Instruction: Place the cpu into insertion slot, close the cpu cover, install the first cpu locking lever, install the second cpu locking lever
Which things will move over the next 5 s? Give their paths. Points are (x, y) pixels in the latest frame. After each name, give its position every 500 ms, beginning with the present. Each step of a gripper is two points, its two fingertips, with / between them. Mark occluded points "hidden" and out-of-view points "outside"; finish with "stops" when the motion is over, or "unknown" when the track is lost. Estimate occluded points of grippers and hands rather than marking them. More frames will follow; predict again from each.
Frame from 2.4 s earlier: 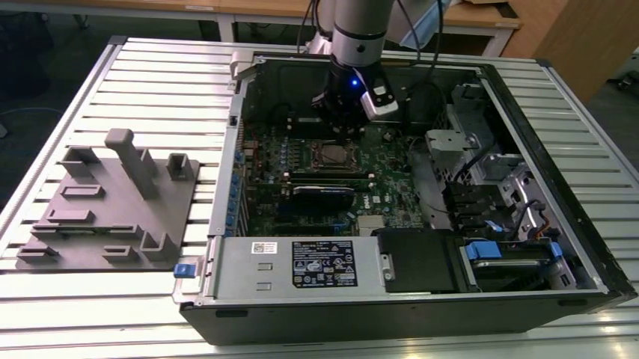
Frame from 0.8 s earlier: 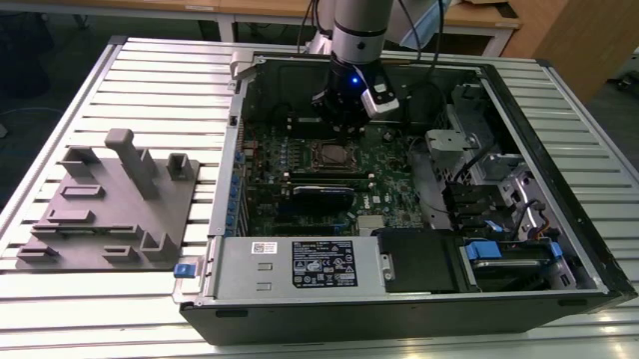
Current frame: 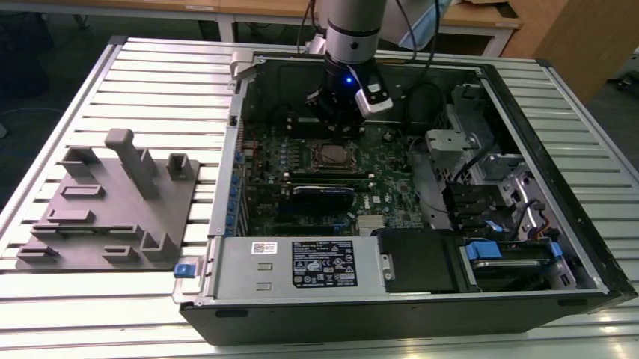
gripper: (335, 145)/(335, 145) (331, 145)/(331, 145) (325, 145)/(325, 145) (321, 143)/(321, 143) (320, 141)/(320, 141) (318, 139)/(318, 139) (318, 137)/(318, 137) (319, 137)/(319, 137) stops

